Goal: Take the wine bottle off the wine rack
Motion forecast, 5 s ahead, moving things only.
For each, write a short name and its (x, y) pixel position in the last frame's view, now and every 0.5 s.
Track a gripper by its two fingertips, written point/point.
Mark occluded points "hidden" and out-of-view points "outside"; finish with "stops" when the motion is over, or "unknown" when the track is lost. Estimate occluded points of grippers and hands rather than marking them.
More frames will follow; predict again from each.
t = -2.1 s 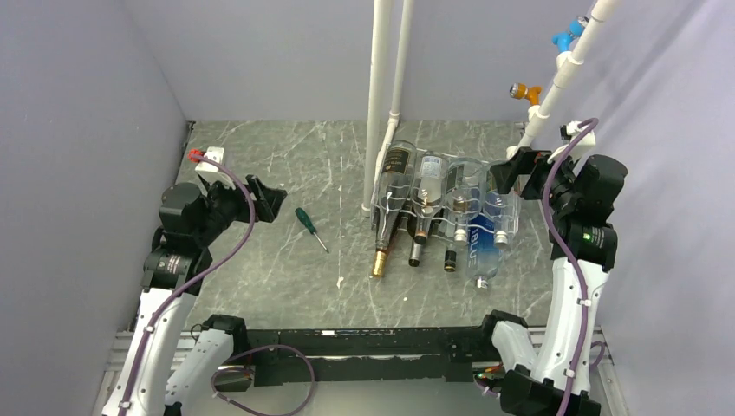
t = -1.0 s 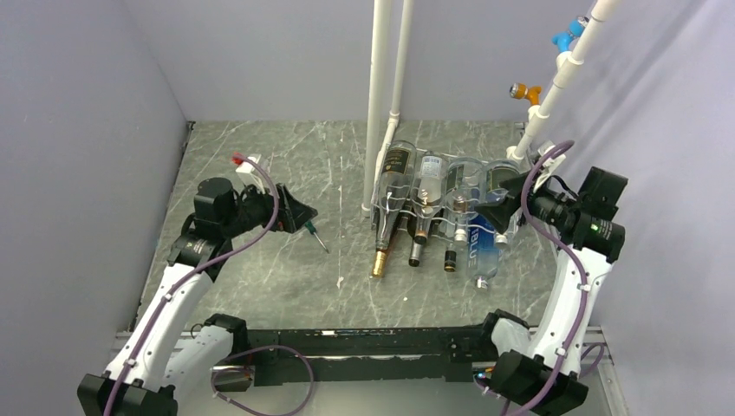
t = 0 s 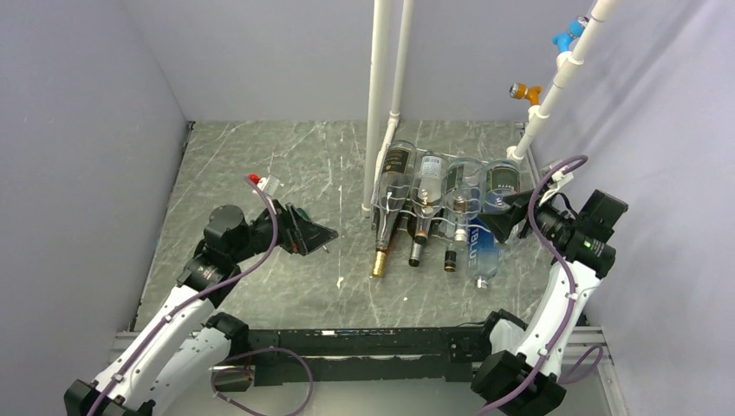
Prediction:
robot's left gripper: (321, 227)/(336, 232) (334, 226)/(361, 230) (345, 217)/(378, 220) (370, 216)/(402, 224) (365, 216)/(396, 221) (373, 217)/(398, 223) (377, 219)/(399, 223) (381, 222)/(398, 225) (382, 223)/(395, 226) (371, 229)/(384, 233) (366, 229)/(379, 233)

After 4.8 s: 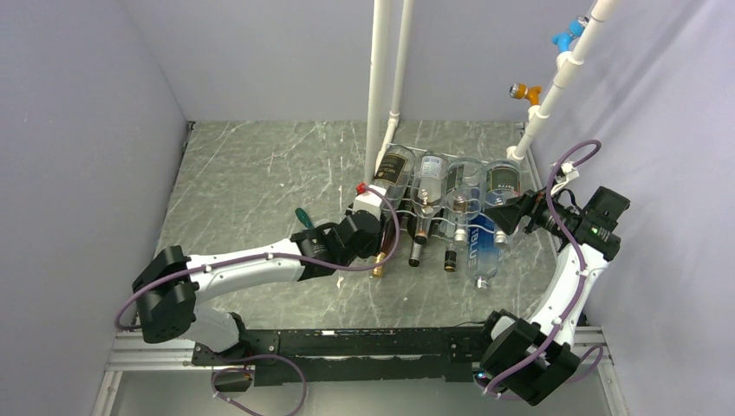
clear wine bottle with black label: (385, 188) (384, 188) (381, 190) (374, 197) (359, 211) (341, 226) (332, 231) (335, 236) stops
robot's left gripper: (367, 228)/(381, 233) (366, 228)/(379, 233) (363, 229)/(377, 234) (354, 241)/(367, 246) (339, 254)/(350, 259) (318, 267)/(330, 272) (314, 268)/(326, 271) (318, 275)/(330, 274) (321, 275)/(331, 272) (323, 276)/(333, 272) (327, 276)/(337, 271)
robot's right gripper: (486, 208)/(507, 200) (486, 208)/(507, 200) (486, 208)/(507, 200) (482, 211)/(502, 199) (454, 215)/(469, 188) (436, 223)/(436, 184) (406, 239)/(392, 199) (370, 251)/(349, 216) (348, 262)/(325, 229) stops

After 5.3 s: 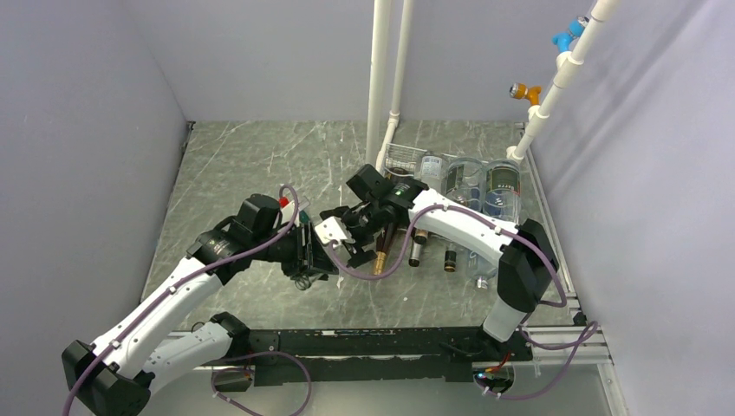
robot's left gripper: (329, 275)/(338, 271) (330, 276)/(339, 272) (328, 274)/(343, 267) (321, 274)/(341, 266) (324, 263)/(339, 259) (316, 261)/(334, 261) (299, 244)/(319, 258) (307, 221)/(326, 240) (319, 215)/(333, 231) (326, 218)/(333, 225) (323, 215)/(331, 222)
robot's right gripper: (346, 265)/(328, 235) (348, 267)/(329, 237) (345, 271)/(325, 242) (342, 273)/(321, 245) (341, 266)/(325, 239) (338, 263)/(324, 236) (338, 259)/(326, 232) (338, 258)/(326, 232) (338, 258)/(326, 231) (339, 258)/(328, 232) (339, 249)/(325, 217)

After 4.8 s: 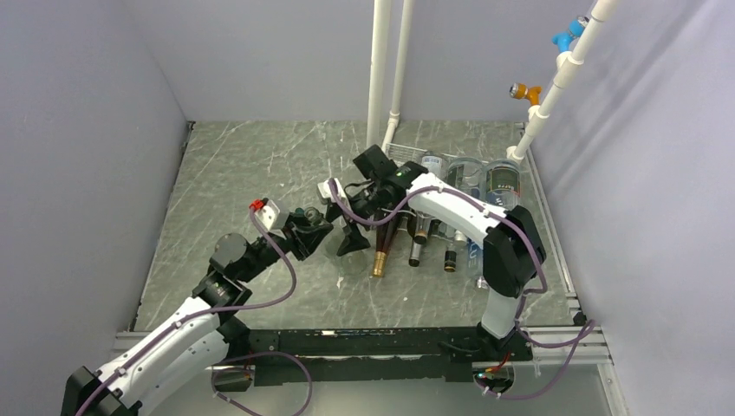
clear wine bottle with black label: (334, 244) (330, 244) (315, 211) (275, 173) (243, 145) (228, 136) stops
robot's left gripper: (324, 216)/(331, 224) (323, 211)/(330, 218) (304, 169)/(314, 173) (258, 132)/(268, 133) (221, 103)/(232, 103) (211, 95)/(222, 95) (213, 100)/(224, 100) (199, 88)/(221, 88) (169, 71)/(208, 67) (189, 129)/(223, 120) (236, 172)/(260, 167)
robot's right gripper: (337, 255)/(325, 225) (353, 247)/(338, 214) (397, 235)/(386, 194) (404, 227)/(400, 189) (404, 225)/(400, 187) (404, 227)/(400, 189) (404, 228)/(399, 190) (404, 228)/(399, 190) (404, 229)/(400, 191) (411, 227)/(408, 188) (421, 230)/(419, 191)

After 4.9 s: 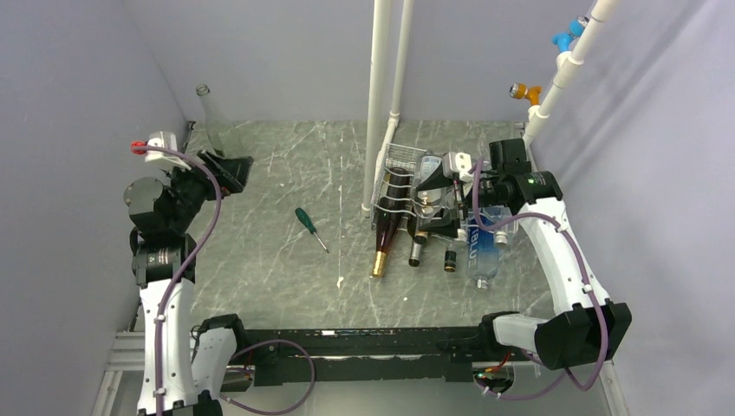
robot's left gripper: (222, 163)/(250, 157) (289, 199)/(309, 204) (346, 230)/(367, 246) (378, 235)/(405, 249) (396, 222)/(426, 233) (403, 216)/(433, 228) (398, 220)/(426, 233) (387, 232)/(416, 245) (404, 215)/(434, 222) (408, 219)/(434, 223) (413, 221)/(434, 225)
robot's right gripper: (419, 228)/(417, 190) (434, 231)/(439, 191) (458, 223)/(475, 189) (464, 219)/(482, 191) stops

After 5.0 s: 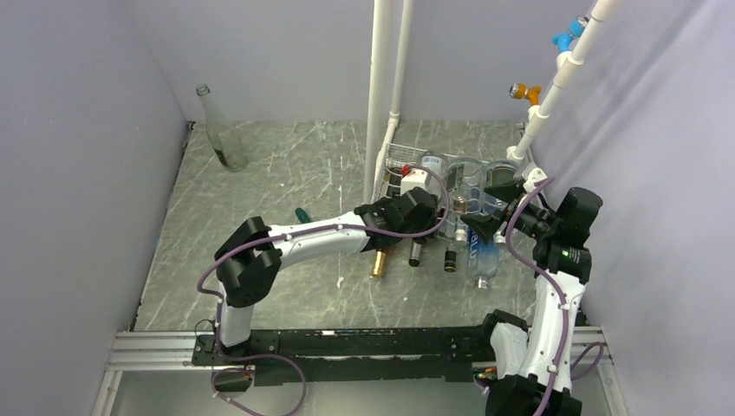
clear bottle with white label: (428, 191) (428, 191) (427, 192) (423, 199) (419, 197) (415, 197) (411, 200) (406, 206) (398, 218) (388, 230) (374, 243)
robot's left gripper: (414, 221)/(434, 224) (418, 221)/(435, 223) (418, 221)/(432, 223) (413, 226)/(427, 228) (409, 224)/(423, 227) (404, 225)/(418, 228) (399, 231)/(412, 235) (392, 238)/(404, 243) (384, 247)/(396, 253) (366, 262)/(376, 269) (347, 273)/(357, 281)
robot's right gripper: (462, 215)/(485, 188) (462, 215)/(485, 189) (462, 215)/(484, 189) (462, 215)/(484, 189) (462, 215)/(484, 189) (462, 215)/(484, 189) (462, 215)/(484, 189) (462, 215)/(484, 189) (461, 217)/(483, 191) (458, 229)/(476, 199) (454, 239)/(470, 206)

